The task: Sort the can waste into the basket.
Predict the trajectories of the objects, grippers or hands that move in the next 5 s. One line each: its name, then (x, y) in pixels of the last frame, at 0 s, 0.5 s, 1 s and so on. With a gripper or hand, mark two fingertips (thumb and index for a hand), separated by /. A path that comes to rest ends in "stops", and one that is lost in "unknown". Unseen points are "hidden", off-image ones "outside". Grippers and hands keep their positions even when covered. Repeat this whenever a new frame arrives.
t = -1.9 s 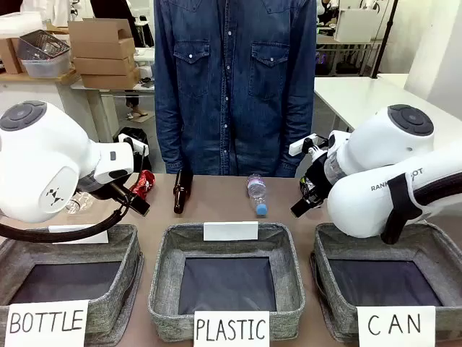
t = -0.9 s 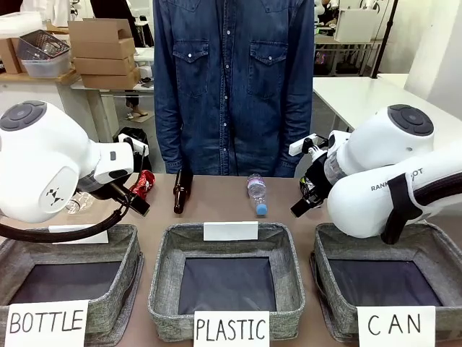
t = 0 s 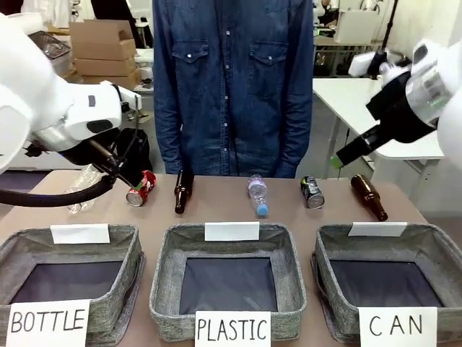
brown glass bottle: (367, 195) (367, 195) (367, 195) (367, 195) (367, 195) (372, 198) (341, 180) (263, 115) (224, 80) (205, 92) (101, 193)
hand on the left: outside outside outside outside outside outside outside outside outside (209, 86)/(206, 110) (113, 192)/(85, 213)
hand on the right: outside outside outside outside (357, 189)/(375, 199) (358, 196)/(381, 200) (328, 173)/(355, 179) (263, 104)/(262, 120) (237, 65)/(221, 78) (241, 93)/(229, 104) (268, 176)/(274, 181)
robot's left gripper: (138, 187)/(106, 169) (137, 170)/(112, 162) (2, 108)/(7, 141) outside outside stops
robot's right gripper: (361, 147)/(334, 161) (366, 156)/(346, 157) (459, 147)/outside outside outside (419, 166)/(417, 131) outside outside outside (395, 164)/(390, 139) (422, 156)/(421, 126)

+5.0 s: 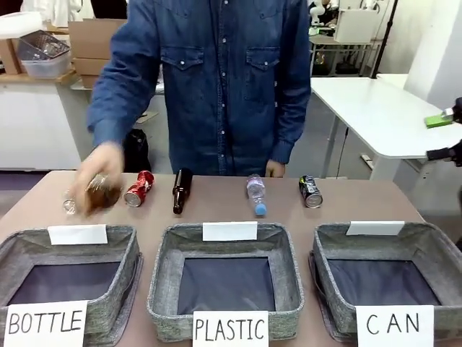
brown glass bottle: (101, 193) (71, 275) stops
black soda can: (311, 192) (311, 192) (311, 192) (311, 192) (311, 192) (311, 192) (311, 192) (312, 192) (319, 187) (359, 203) (408, 236)
large clear plastic bottle: (87, 184) hidden (87, 184) (87, 184) (87, 184) (87, 184) (87, 184) (87, 184) (86, 185) (93, 177) (170, 120)
hand on the left: (113, 192)/(85, 213) (89, 268)/(61, 296) (121, 181)/(95, 188) (192, 166)/(185, 168) outside outside outside (163, 145)/(156, 150) (126, 173)/(103, 174) (111, 179)/(73, 178) (170, 109)/(169, 134)
robot's right gripper: (422, 156)/(421, 126) (379, 163)/(363, 140) (332, 180)/(310, 167) (333, 181)/(310, 170) (326, 187)/(303, 182) (321, 195)/(297, 190) (310, 194)/(305, 194) (315, 194)/(303, 192) (316, 192)/(305, 191) (351, 198)/(340, 197) (418, 254)/(423, 260)

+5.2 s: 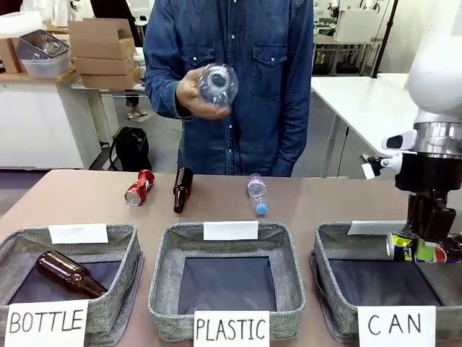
black soda can: (424, 249) (400, 286) (402, 287) stops
large clear plastic bottle: (217, 86) (221, 77) (221, 170) (220, 262) (221, 281) (226, 278) stops
hand on the left: (205, 68)/(230, 110) (204, 65)/(239, 97) (232, 163)/(240, 188) (261, 262)/(241, 279) (256, 278)/(243, 292) (225, 198)/(220, 213) outside outside outside outside (191, 153)/(191, 160)
robot's left gripper: outside outside outside outside outside outside outside outside (56, 139)/(29, 151) (72, 145)/(39, 149) (96, 140)/(67, 147)
robot's right gripper: (417, 253)/(423, 260) (410, 238)/(418, 250) (404, 232)/(413, 246) (392, 193)/(402, 175) (390, 147)/(400, 110) (391, 156)/(400, 120) stops

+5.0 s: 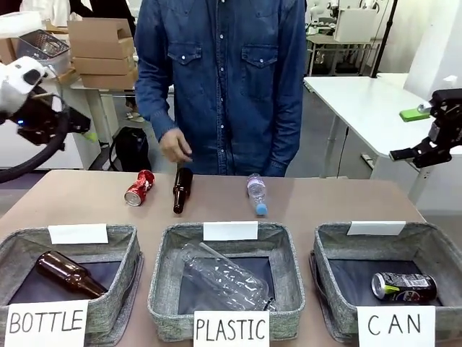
brown glass bottle: (182, 189) (183, 190) (199, 151) (214, 81) (198, 105) (111, 214) (53, 281) (41, 291) stops
hand on the left: (191, 153)/(191, 160) (196, 187)/(183, 194) (201, 142)/(196, 153) (198, 74)/(211, 81) (187, 94)/(196, 105) (122, 191)/(108, 220) (63, 265)/(39, 297) (48, 285)/(35, 307) outside outside outside
robot's left gripper: (96, 140)/(67, 147) (102, 137)/(76, 147) (41, 134)/(22, 153) (54, 139)/(35, 157) outside (9, 137)/outside outside outside outside (35, 147)/(16, 165) (96, 154)/(72, 160)

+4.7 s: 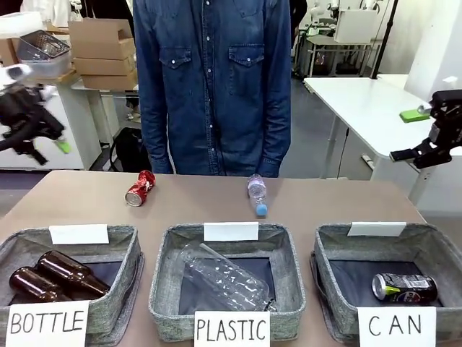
crushed red can: (140, 188) (140, 188) (140, 188) (139, 188) (139, 188) (134, 177) (99, 159) (54, 156) (48, 164) (74, 170) (57, 193)
small water bottle with blue cap: (257, 194) (257, 194) (257, 194) (257, 194) (257, 195) (247, 137) (246, 87) (241, 112) (217, 215) (204, 286) (208, 301)
hand on the right: outside outside outside outside (241, 189)/(260, 196) (244, 121)/(244, 150) (255, 76)/(233, 95) (248, 98)/(225, 118) (214, 196)/(194, 219) (193, 261)/(175, 287) (199, 246)/(185, 261)
robot's left gripper: (64, 152)/(43, 164) (124, 153)/(99, 157) (149, 176)/(124, 178) (156, 189)/(132, 190) (153, 191)/(135, 192) (151, 191)/(134, 191) (122, 176)/(106, 177) (64, 187)/(51, 179) (57, 201)/(46, 189) (115, 192)/(109, 176) (64, 225)/(73, 203)

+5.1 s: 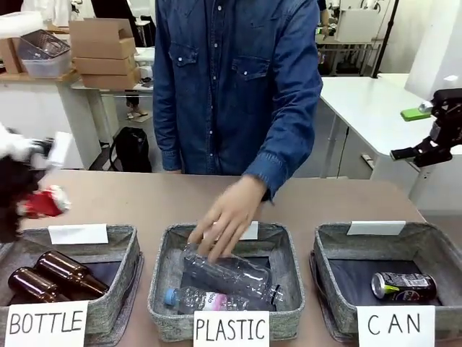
crushed red can: (27, 203) (40, 184) (205, 160) (283, 187) (346, 210) (351, 216) (357, 221) (357, 255) (357, 283) stops
hand on the right: (204, 233)/(191, 242) (251, 147)/(253, 156) (264, 174)/(271, 180) outside outside outside outside outside outside outside outside
robot's left gripper: (36, 236)/(46, 211) (56, 220)/(64, 194) (219, 190)/(225, 170) (328, 203)/(330, 186) (344, 240)/(347, 225) (355, 239)/(358, 223) (355, 238)/(358, 222) (353, 236)/(356, 220) (337, 218)/(340, 202) (226, 180)/(217, 159) (136, 168)/(124, 169)
robot's right gripper: (393, 155)/(401, 119) (393, 155)/(401, 119) (411, 148)/(418, 114) outside outside outside outside outside outside outside (371, 139)/(372, 111)

